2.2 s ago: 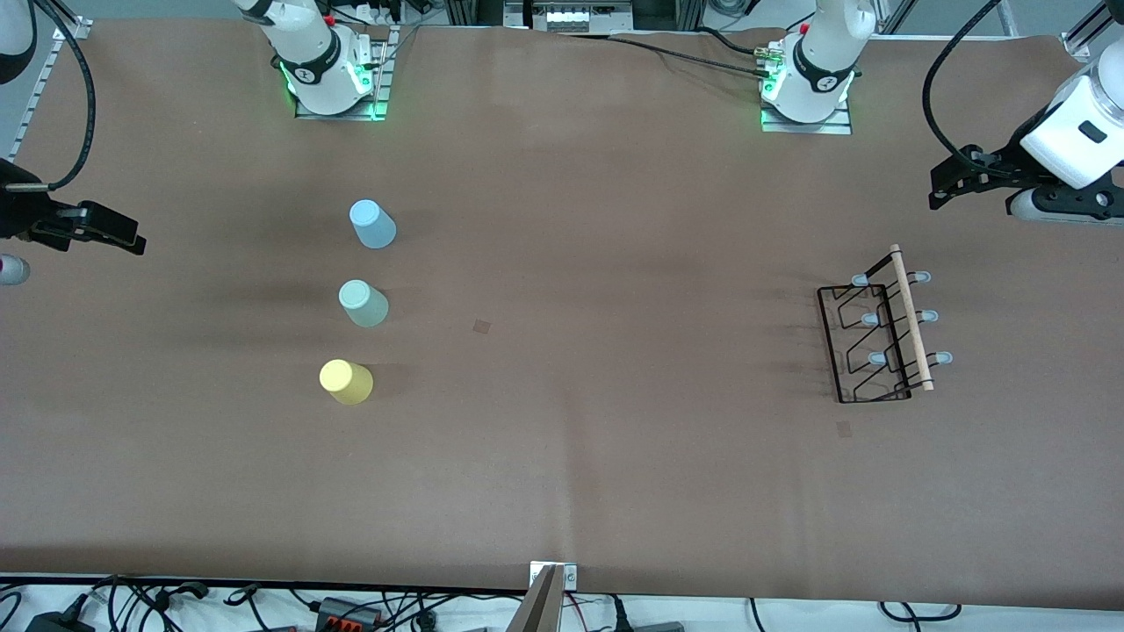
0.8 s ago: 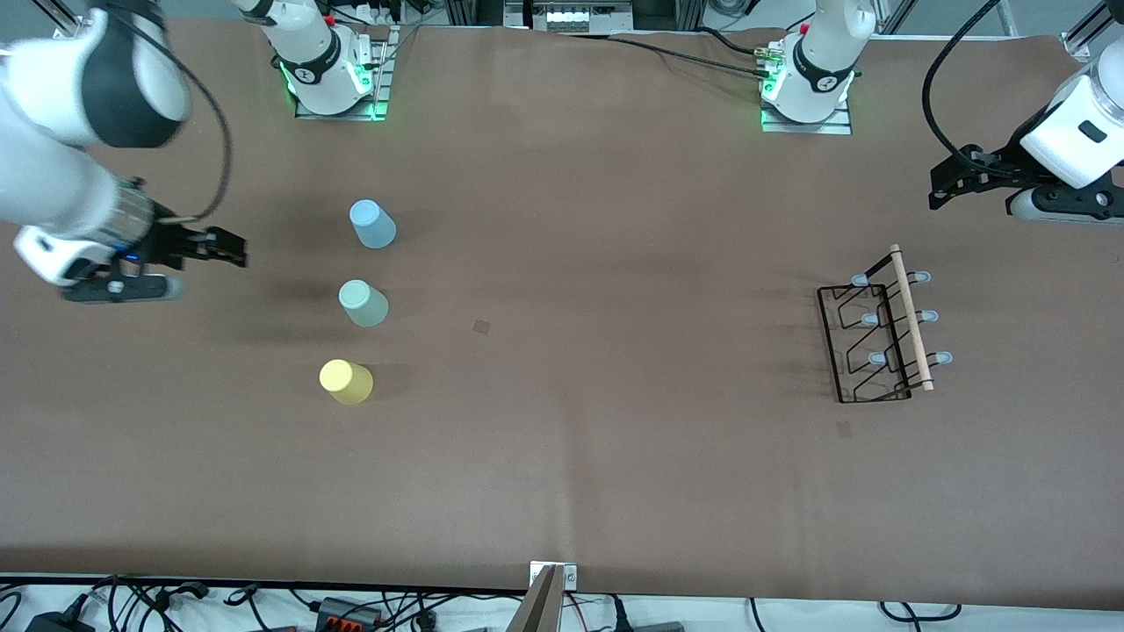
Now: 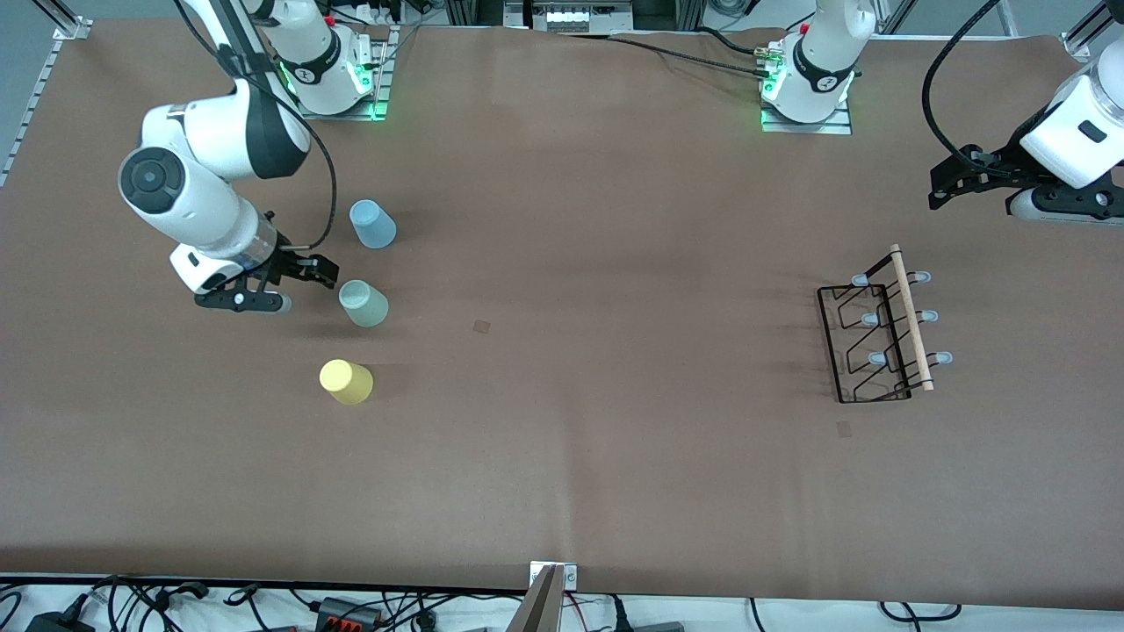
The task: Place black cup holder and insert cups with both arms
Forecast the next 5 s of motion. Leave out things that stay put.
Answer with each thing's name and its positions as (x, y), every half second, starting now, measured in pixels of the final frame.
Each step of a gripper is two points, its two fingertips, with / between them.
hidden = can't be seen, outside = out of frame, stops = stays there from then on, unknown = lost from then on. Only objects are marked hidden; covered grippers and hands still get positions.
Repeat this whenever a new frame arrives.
black wire cup holder with wooden handle: (880, 330) (880, 330) (880, 330) (880, 330) (880, 330) (880, 330) (880, 330) (880, 330) (884, 325) (856, 310) (747, 290)
pale green cup: (364, 304) (364, 304) (364, 304) (364, 304) (364, 304) (364, 304) (364, 304) (366, 304) (367, 296) (365, 285) (359, 274)
robot's left gripper: (933, 204)/(1004, 209) (933, 204)/(1004, 209) (933, 203)/(1003, 209) (932, 203)/(1003, 208) (908, 202)/(972, 207) (903, 289)/(963, 289) (889, 312)/(943, 310) (888, 315)/(914, 314) (898, 314)/(907, 314) (892, 292)/(902, 292) (756, 272)/(765, 274)
robot's right gripper: (278, 280)/(328, 284) (290, 288)/(339, 292) (307, 289)/(355, 295) (319, 301)/(365, 306) (325, 303)/(370, 307) (333, 301)/(378, 305) (334, 298)/(378, 302) (343, 300)/(374, 303) (354, 296)/(386, 298) (343, 279)/(377, 280) (334, 266)/(369, 268)

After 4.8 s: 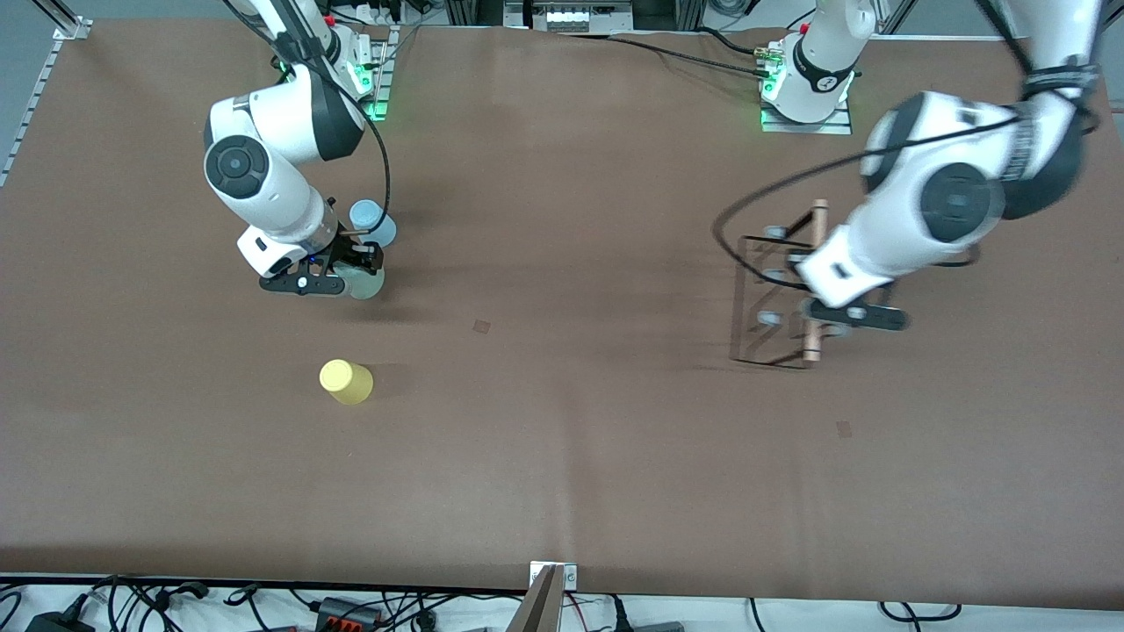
black wire cup holder with wooden handle: (787, 291) (664, 288) (611, 277) (599, 273) stops
pale green cup: (360, 276) (357, 272) (359, 271) (384, 264) (448, 241) (529, 211) (548, 214) (564, 218) (562, 227) stops
robot's left gripper: (805, 276)/(815, 278) (666, 257)/(675, 258) (603, 250)/(612, 250) (590, 250)/(609, 251) (613, 230)/(669, 233) (741, 287)/(803, 294) (873, 294)/(941, 303) (952, 282)/(1020, 286) (966, 282)/(1032, 290) (957, 256)/(1027, 262) (963, 226)/(1036, 231)
robot's right gripper: (336, 268)/(371, 270) (333, 265)/(369, 267) (332, 265)/(368, 267) (354, 255)/(390, 261) (408, 238)/(443, 247) (515, 195)/(547, 210) (545, 190)/(577, 204) (550, 203)/(581, 216) (544, 207)/(588, 226) (417, 251)/(470, 261) (310, 326)/(364, 328)

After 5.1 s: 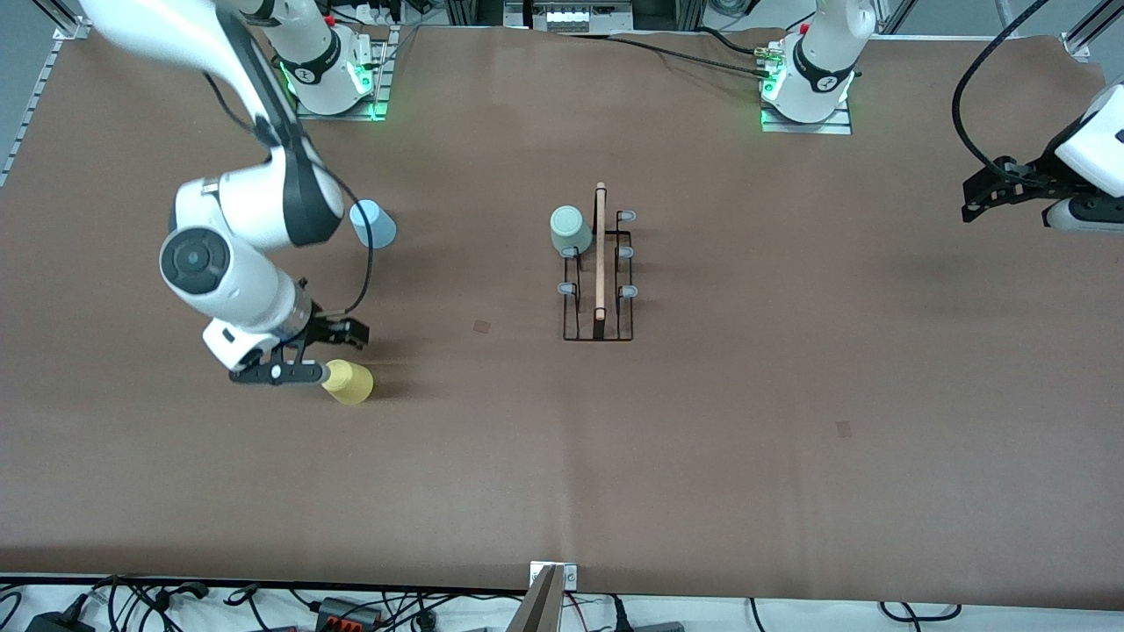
yellow cup: (346, 381) (346, 381) (346, 381) (388, 366) (461, 340) (534, 314) (565, 303) stops
robot's left gripper: (966, 217)/(1040, 222) (960, 217)/(1031, 221) (960, 217)/(1031, 221) (960, 217)/(1032, 221) (960, 217)/(1031, 221) (956, 217)/(1027, 221) (950, 219)/(1020, 224) (931, 241)/(999, 248) (929, 241)/(997, 248) (936, 232)/(1007, 239) (938, 231)/(1009, 238)
robot's right gripper: (304, 345)/(357, 344) (307, 383)/(355, 379) (319, 384)/(355, 380) (324, 368)/(359, 364) (443, 320)/(481, 326) (527, 302)/(564, 309) (546, 294)/(581, 301) (544, 297)/(584, 305) (485, 312)/(540, 323) (179, 295)/(248, 302) (49, 237)/(122, 247)

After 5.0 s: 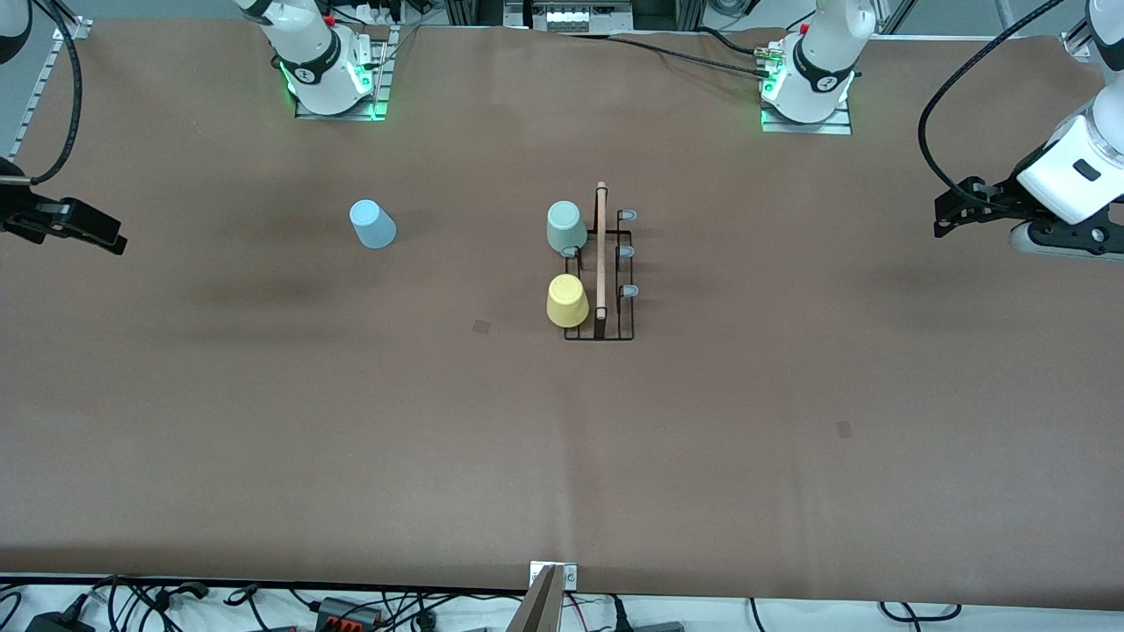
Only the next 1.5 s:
robot's left gripper: (938, 231)/(1009, 238) (943, 223)/(1013, 229) (958, 223)/(1028, 226) (958, 222)/(1029, 227)
robot's right gripper: (48, 238)/(121, 248) (72, 240)/(144, 246) (70, 230)/(142, 235) (76, 230)/(143, 235)

